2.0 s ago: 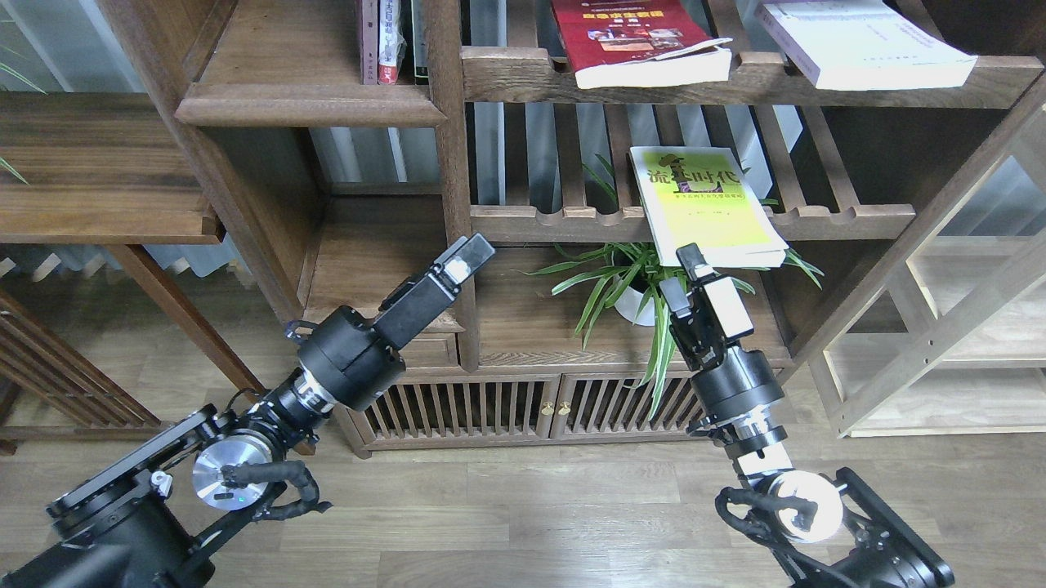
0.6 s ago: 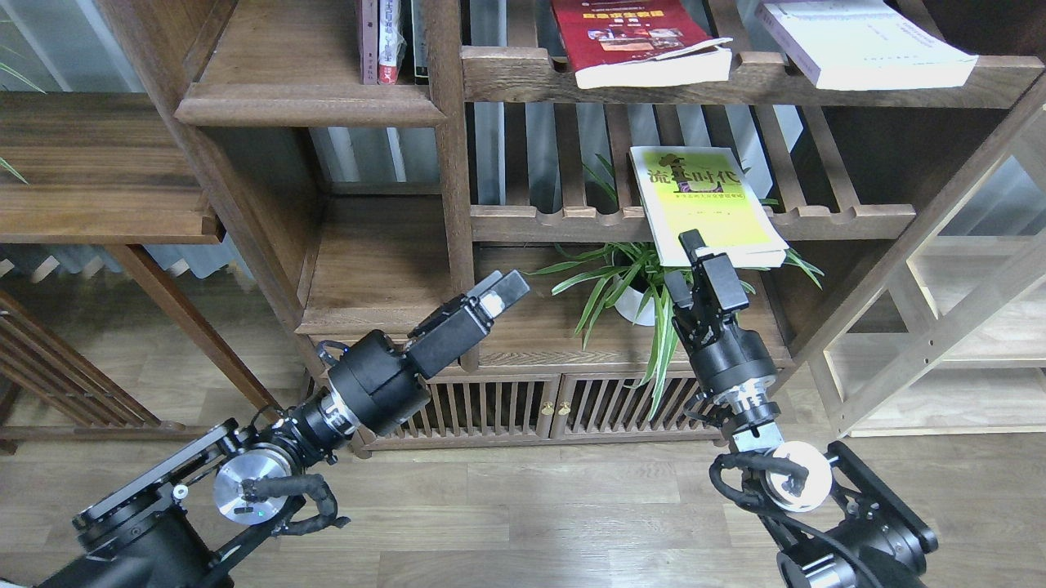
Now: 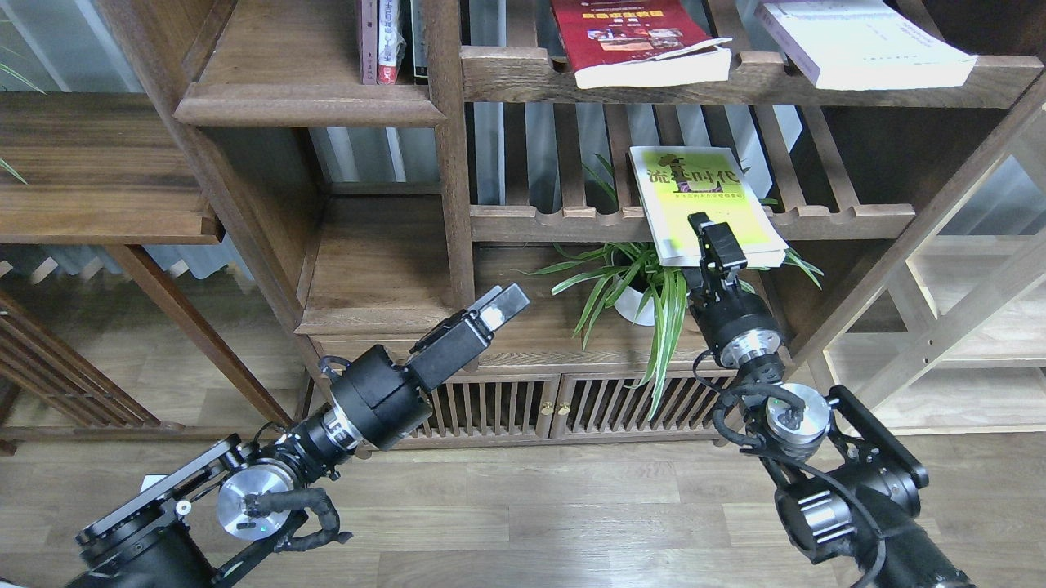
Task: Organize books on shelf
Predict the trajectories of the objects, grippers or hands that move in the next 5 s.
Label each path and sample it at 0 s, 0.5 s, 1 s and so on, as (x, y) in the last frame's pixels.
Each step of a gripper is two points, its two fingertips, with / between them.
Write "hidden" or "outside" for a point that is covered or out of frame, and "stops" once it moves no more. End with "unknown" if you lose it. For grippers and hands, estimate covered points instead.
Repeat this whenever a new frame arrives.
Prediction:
yellow-green book: (706, 206) (706, 206) (706, 206) (706, 206) (709, 203) (712, 192) (704, 178) (690, 197) (635, 254) (556, 277) (517, 306)
robot's left gripper: (494, 255)/(550, 333) (487, 261)/(544, 337) (487, 262)/(544, 337) (484, 266)/(541, 340) (486, 267)/(543, 340) (483, 265)/(539, 338) (463, 251)/(521, 320) (440, 242)/(497, 308) (424, 228)/(477, 291) (442, 261)/(491, 324) (445, 278)/(493, 340)
robot's right gripper: (727, 244)/(663, 259) (742, 237)/(679, 250) (748, 237)/(692, 248) (731, 239)/(699, 246) (720, 239)/(717, 240) (722, 223)/(721, 223) (714, 214)/(712, 214) (699, 239)/(696, 240) (647, 296)/(645, 297) (575, 316)/(572, 317) (546, 338)/(543, 340)

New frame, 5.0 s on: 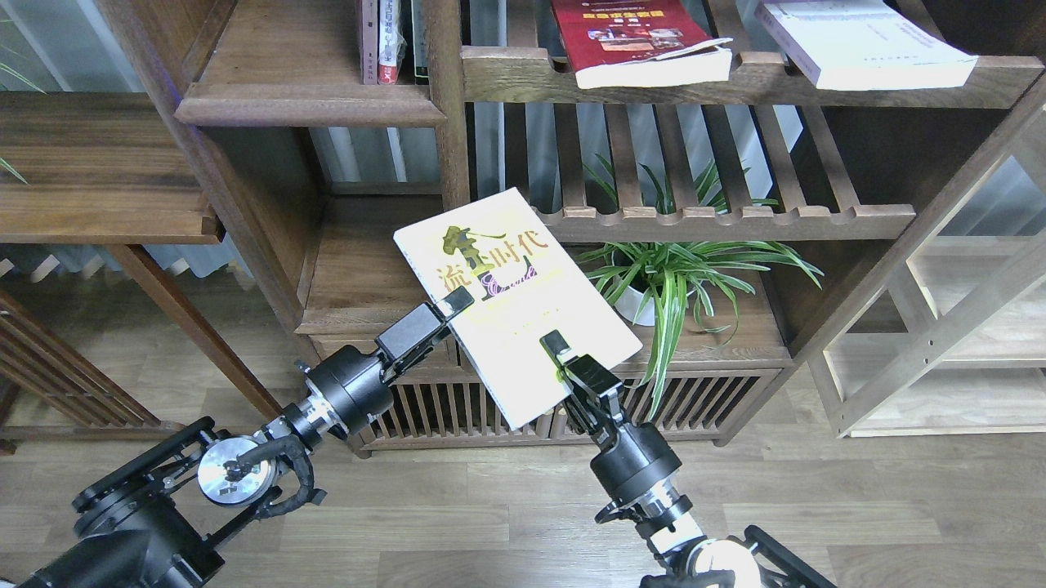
yellow-green book: (517, 307) (497, 323) (487, 340) (485, 340) (485, 342) (457, 335) (408, 297) (354, 229) (234, 112) (148, 61) (189, 21)
robot's left gripper: (445, 278)/(493, 340) (449, 284)/(494, 345) (460, 299)/(486, 337) (473, 320)/(481, 331) (472, 327)/(473, 329) (468, 327)/(470, 330) (385, 269)/(386, 270) (363, 219)/(363, 219) (190, 70)/(190, 70) (113, 51)/(113, 51) outside
robot's right gripper: (546, 339)/(543, 340) (531, 351)/(527, 353) (522, 367)/(519, 369) (521, 367)/(518, 370) (543, 357)/(502, 385) (558, 349)/(500, 388) (570, 346)/(511, 384) (572, 335)/(513, 372) (567, 300)/(509, 340) (560, 267)/(504, 309) (561, 252)/(504, 295)

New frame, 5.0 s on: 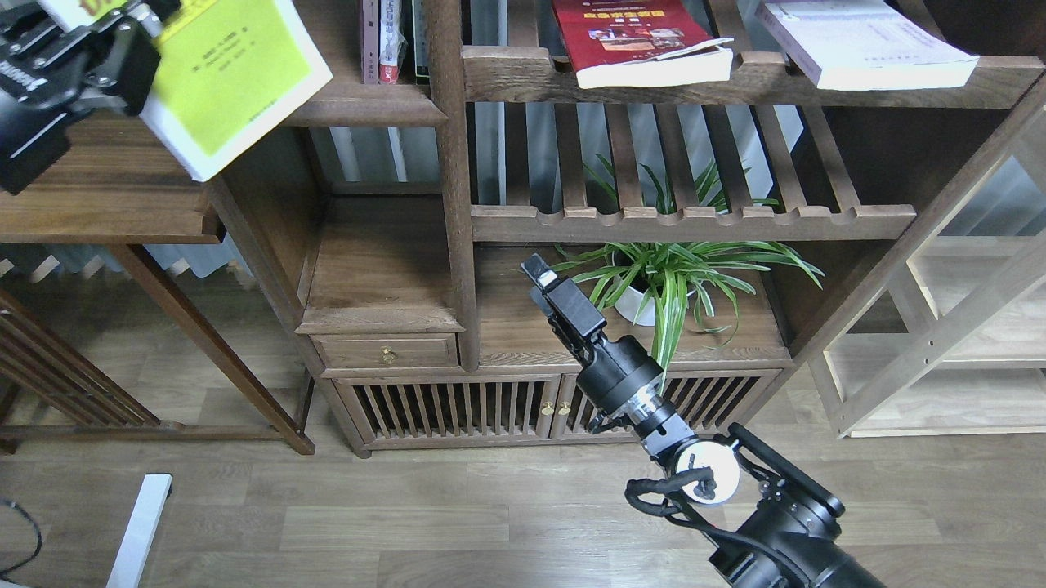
yellow-green book: (190, 20) (248, 7) (203, 3) (227, 0) (247, 0) (279, 0) (302, 0) (301, 1) (305, 3) (318, 3) (332, 3)
robot's right gripper: (561, 252)/(504, 295) (570, 246)/(512, 288) (577, 242)/(519, 283) (598, 232)/(538, 272) (619, 219)/(556, 256) (654, 200)/(587, 232) (669, 194)/(601, 222) (677, 191)/(609, 219) (684, 191)/(616, 220) (688, 189)/(619, 219) (692, 189)/(624, 219)

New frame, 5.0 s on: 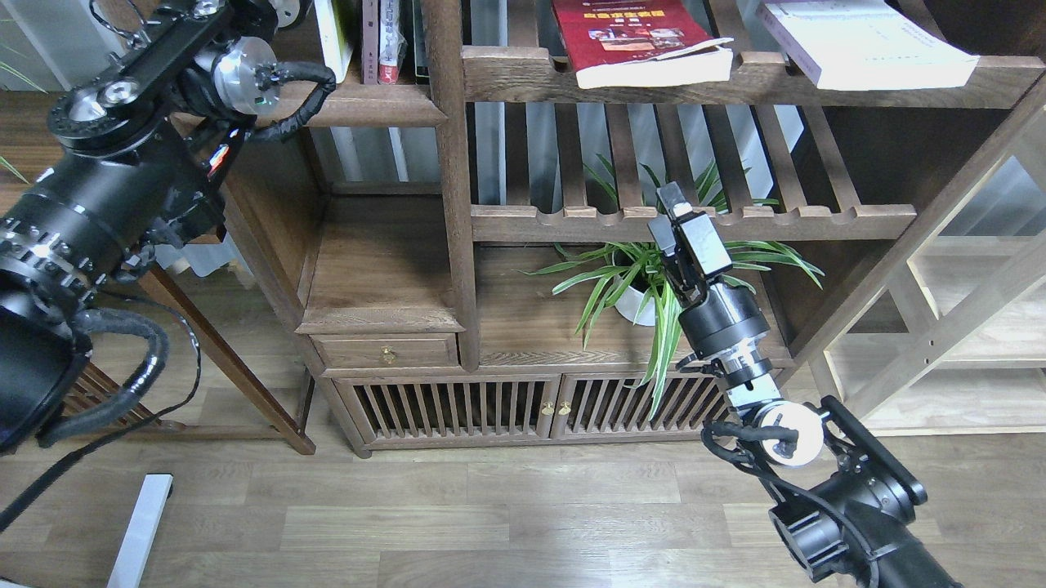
yellow-green book: (332, 3) (346, 3) (343, 3) (340, 4) (331, 8) (321, 12) (305, 16) (299, 22) stops
robot's right gripper: (692, 189)/(624, 219) (697, 191)/(628, 220) (704, 191)/(635, 221) (704, 190)/(635, 220) (711, 188)/(641, 218) (710, 188)/(640, 218) (712, 190)/(642, 220) (719, 191)/(649, 221) (720, 191)/(649, 222) (751, 174)/(676, 201) (784, 158)/(706, 186)

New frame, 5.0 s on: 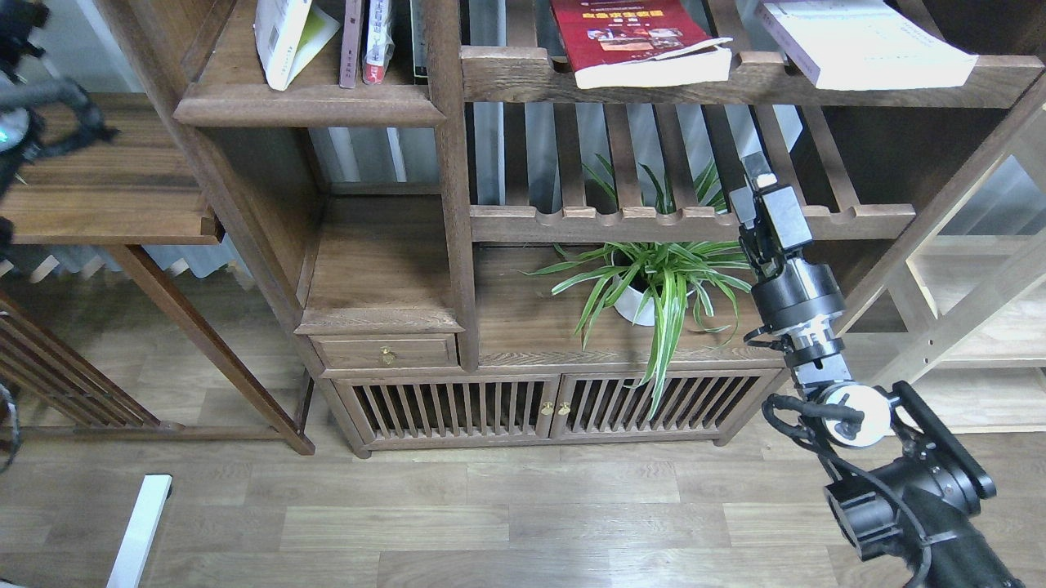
red book: (637, 29) (637, 29) (637, 29) (637, 29) (637, 29) (637, 29) (639, 29) (628, 13) (647, 24) (642, 41) (594, 62)
robot's left gripper: outside outside (376, 59)/(457, 130) (392, 81)/(468, 150) (382, 73)/(460, 142) (376, 70)/(454, 138) (373, 69)/(451, 137) (373, 69)/(451, 137) (373, 72)/(452, 139) (392, 82)/(473, 132) (437, 93)/(512, 150)
robot's right gripper: (784, 157)/(705, 185) (774, 131)/(694, 159) (771, 87)/(690, 116) (753, 66)/(668, 97) (700, 68)/(621, 104) (680, 42)/(603, 82) (667, 53)/(618, 80) (659, 25)/(656, 26) (678, 41)/(676, 42) (678, 52)/(676, 53) (633, 77)/(630, 78)

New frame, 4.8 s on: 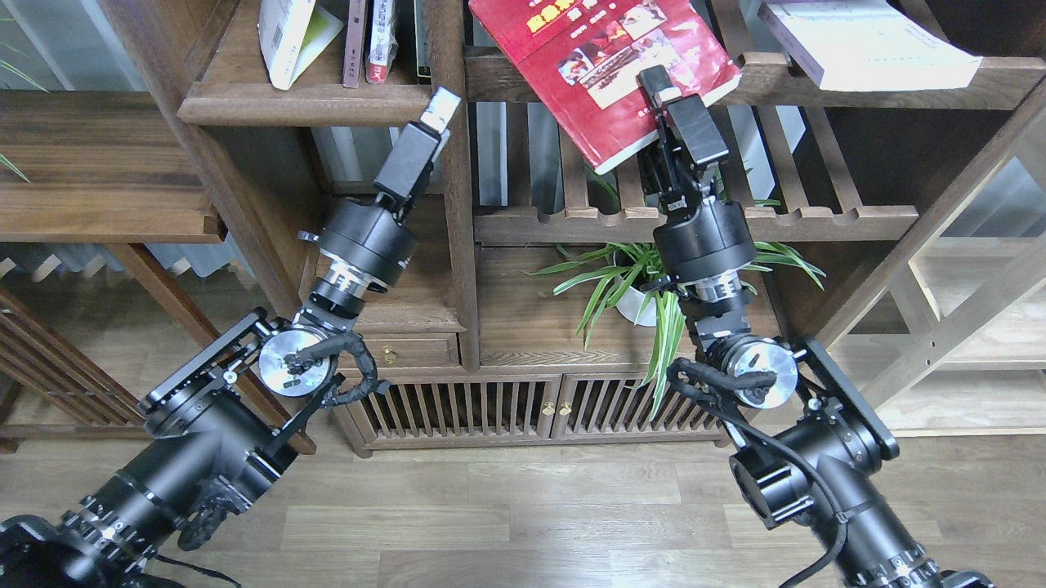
red book: (603, 54) (573, 81) (528, 119) (523, 138) (525, 139) (526, 137) (525, 136) (440, 102) (265, 45) (86, 0) (46, 11)
robot's left gripper: (417, 82)/(495, 136) (447, 99)/(520, 156) (478, 119)/(544, 180) (479, 106)/(538, 152) (507, 126)/(519, 135) (516, 127)/(517, 127) (523, 135)/(523, 135) (443, 97)/(444, 97) outside outside outside
robot's right gripper: (641, 69)/(638, 70) (614, 98)/(612, 98) (560, 142)/(558, 143) (550, 168)/(548, 170) (547, 173)/(544, 174) (561, 165)/(535, 180) (584, 149)/(527, 180) (626, 122)/(562, 151) (623, 105)/(557, 136) (612, 85)/(546, 118) (603, 66)/(536, 102)

